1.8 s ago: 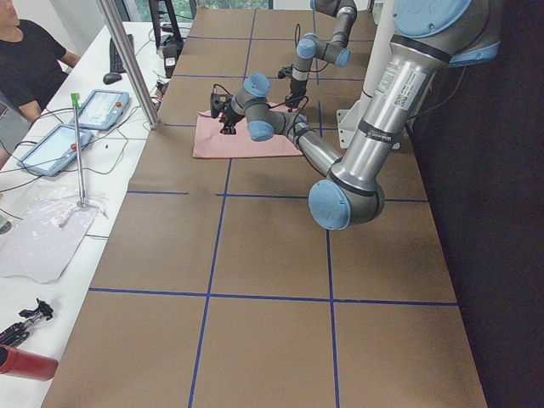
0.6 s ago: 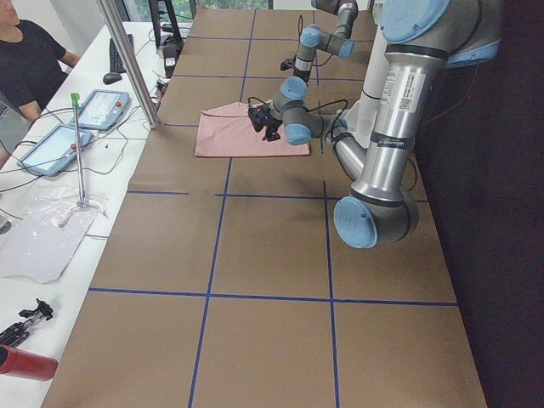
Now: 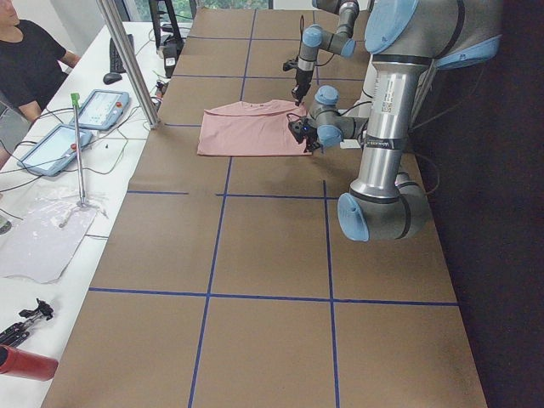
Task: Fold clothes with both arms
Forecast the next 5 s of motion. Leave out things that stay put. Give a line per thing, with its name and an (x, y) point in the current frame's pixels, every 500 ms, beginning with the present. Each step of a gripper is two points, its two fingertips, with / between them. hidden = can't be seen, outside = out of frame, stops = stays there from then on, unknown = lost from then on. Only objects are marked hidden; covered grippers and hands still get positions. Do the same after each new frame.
pink shirt: (254, 129) (254, 129) (254, 129) (254, 129) (254, 129) (253, 128) (251, 127) (249, 126) (247, 125) stops
robot's left gripper: (306, 152)/(301, 144) (317, 155)/(312, 148) (311, 153)/(306, 145) (310, 156)/(305, 149) (309, 153)/(308, 151) (309, 145)/(309, 145) (306, 120)/(306, 120) (255, 117)/(255, 117) (235, 125)/(235, 125) (225, 133)/(225, 132) (197, 145)/(196, 138)
robot's right gripper: (297, 106)/(298, 106) (297, 106)/(298, 106) (297, 105)/(298, 105) (297, 105)/(298, 105) (297, 105)/(298, 105) (298, 104)/(299, 103) (305, 89)/(305, 89) (268, 87)/(268, 87) (248, 89)/(249, 89) (234, 97)/(235, 97) (207, 90)/(215, 87)

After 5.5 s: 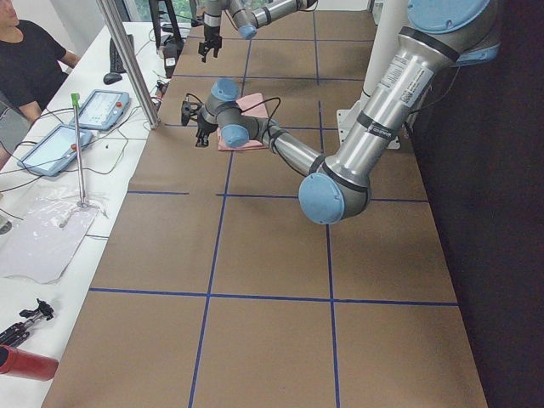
robot's left gripper: (198, 147)/(198, 138) (187, 189)/(192, 179) (193, 250)/(200, 234) (235, 283)/(242, 253) (241, 284)/(248, 254) (244, 279)/(251, 250) (248, 280)/(254, 250) (254, 286)/(258, 256) (253, 286)/(257, 256) (250, 283)/(255, 254) (246, 280)/(252, 251)
robot's right gripper: (204, 64)/(215, 59) (215, 26)/(220, 20) (246, 7)/outside (257, 10)/(257, 3) (258, 14)/(258, 7) stops

